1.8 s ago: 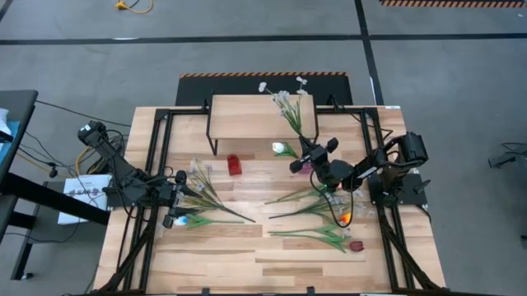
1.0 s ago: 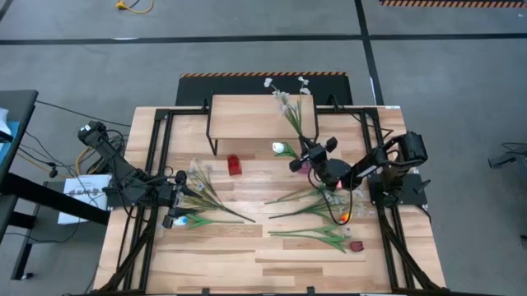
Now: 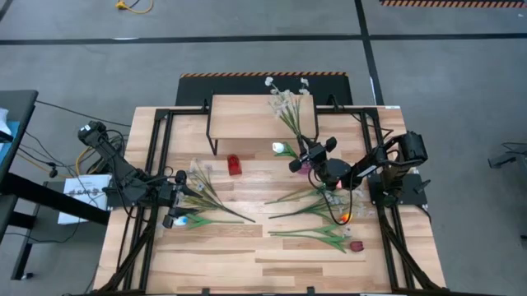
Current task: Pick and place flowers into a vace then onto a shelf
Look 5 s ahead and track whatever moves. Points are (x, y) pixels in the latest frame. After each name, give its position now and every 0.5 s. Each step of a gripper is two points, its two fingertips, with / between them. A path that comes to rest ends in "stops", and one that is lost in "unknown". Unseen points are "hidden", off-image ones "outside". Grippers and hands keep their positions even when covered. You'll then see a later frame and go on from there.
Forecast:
white blossom sprig: (291, 113) (277, 130) (266, 136) stops
robot's right gripper: (298, 137)/(301, 135) (297, 138)/(301, 136) (298, 137)/(301, 135) (302, 129)/(306, 127) (289, 118)/(293, 115) (271, 106)/(273, 102) (263, 120)/(265, 115) (260, 128)/(265, 118) (257, 130)/(261, 121) (263, 129)/(267, 120) (262, 132)/(266, 124)

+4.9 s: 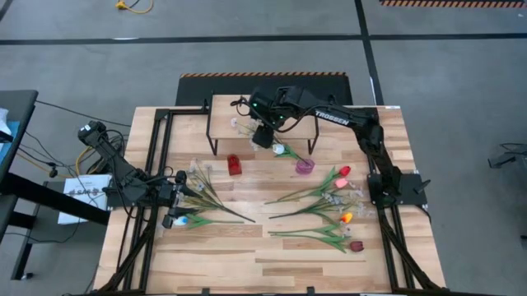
white blossom sprig: (266, 136) (270, 134) (272, 131) (275, 127) (278, 123) (279, 118) (283, 116) (295, 121) (303, 128) (304, 138) (302, 147)
robot's right gripper: (262, 133)/(266, 124) (266, 129)/(267, 127) (270, 129)/(270, 129) (272, 122)/(272, 122) (276, 118)/(276, 118) (282, 111)/(282, 111) (282, 104)/(282, 104) (305, 117)/(305, 117) (313, 128)/(313, 128) (316, 135)/(316, 135) (316, 141)/(316, 141)

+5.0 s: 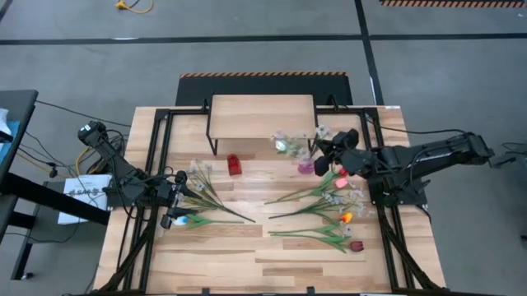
white blossom sprig: (302, 147) (306, 157) (311, 157) (310, 157) (310, 160) (313, 162) stops
purple glass vase: (306, 166) (306, 169) (298, 169) (293, 169) stops
white tulip: (291, 151) (293, 164) (300, 169) (307, 171) (313, 170) (316, 169) stops
robot's right gripper: (316, 141)/(316, 141) (317, 143)/(317, 143) (317, 142)/(318, 141) (313, 140)/(316, 138) (308, 147)/(313, 140) (312, 147)/(317, 139) (325, 149)/(330, 141) (327, 142)/(332, 134) (325, 121)/(329, 113) (301, 181)/(301, 172) (315, 203)/(316, 194)

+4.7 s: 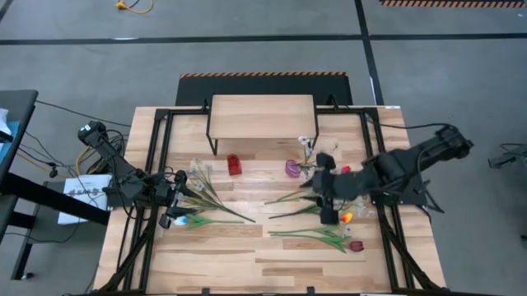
robot's left gripper: (201, 199)/(198, 211) (201, 199)/(198, 211) (201, 197)/(198, 209) (201, 197)/(198, 209) (202, 195)/(199, 207) (202, 188)/(201, 199) (203, 190)/(201, 200) (203, 189)/(201, 199) (202, 185)/(202, 196) (201, 200)/(197, 212) (201, 194)/(197, 207)
robot's right gripper: (300, 197)/(300, 188) (325, 204)/(327, 196) (345, 187)/(349, 179) (350, 179)/(353, 171) (352, 174)/(355, 165) (351, 173)/(354, 164) (341, 167)/(345, 158) (336, 180)/(338, 172) (337, 195)/(338, 186) (320, 200)/(322, 191) (305, 214)/(305, 204)

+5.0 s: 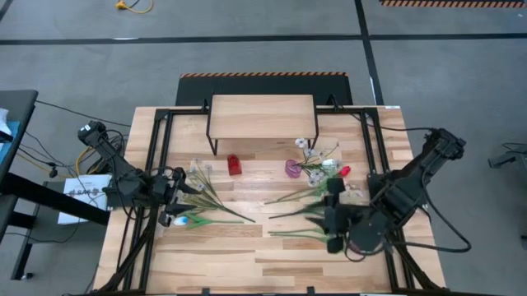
robot's left gripper: (201, 194)/(197, 207) (201, 195)/(197, 207) (201, 195)/(197, 207) (200, 196)/(196, 208) (200, 201)/(195, 213) (198, 206)/(192, 217) (199, 205)/(193, 217) (199, 205)/(192, 217) (199, 205)/(193, 217) (197, 204)/(191, 215) (205, 200)/(199, 214)
robot's right gripper: (305, 217)/(305, 207) (322, 225)/(323, 216) (318, 242)/(319, 233) (310, 247)/(311, 240) (311, 251)/(313, 243) (315, 245)/(317, 238) (323, 243)/(324, 235) (322, 243)/(323, 238) (320, 243)/(321, 242) (322, 245)/(322, 245) (316, 240)/(316, 239)

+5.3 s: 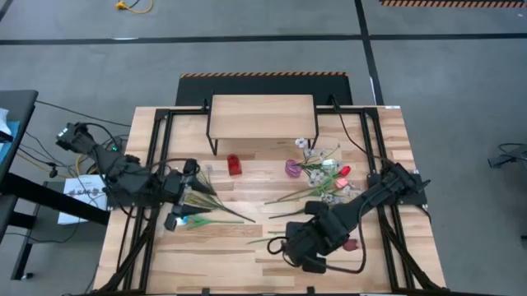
dark red tulip: (307, 242) (297, 232) (292, 226) (291, 225) (291, 223) (291, 222) (291, 221) (292, 222) (293, 224) stops
robot's left gripper: (217, 195)/(213, 210) (242, 200)/(238, 215) (253, 212)/(247, 223) (265, 227)/(259, 238) (273, 218)/(267, 229) (274, 219)/(269, 229) (273, 219)/(270, 225) (271, 222)/(271, 223) (271, 221)/(271, 221) (270, 219)/(270, 219) (267, 206)/(267, 206)
robot's right gripper: (309, 239)/(309, 239) (297, 228)/(297, 228) (295, 224)/(295, 224) (294, 223)/(294, 223) (295, 225)/(295, 225) (294, 223)/(294, 223) (294, 223)/(294, 223) (294, 223)/(294, 223) (295, 226)/(294, 222) (296, 233)/(296, 220) (305, 229)/(306, 215)

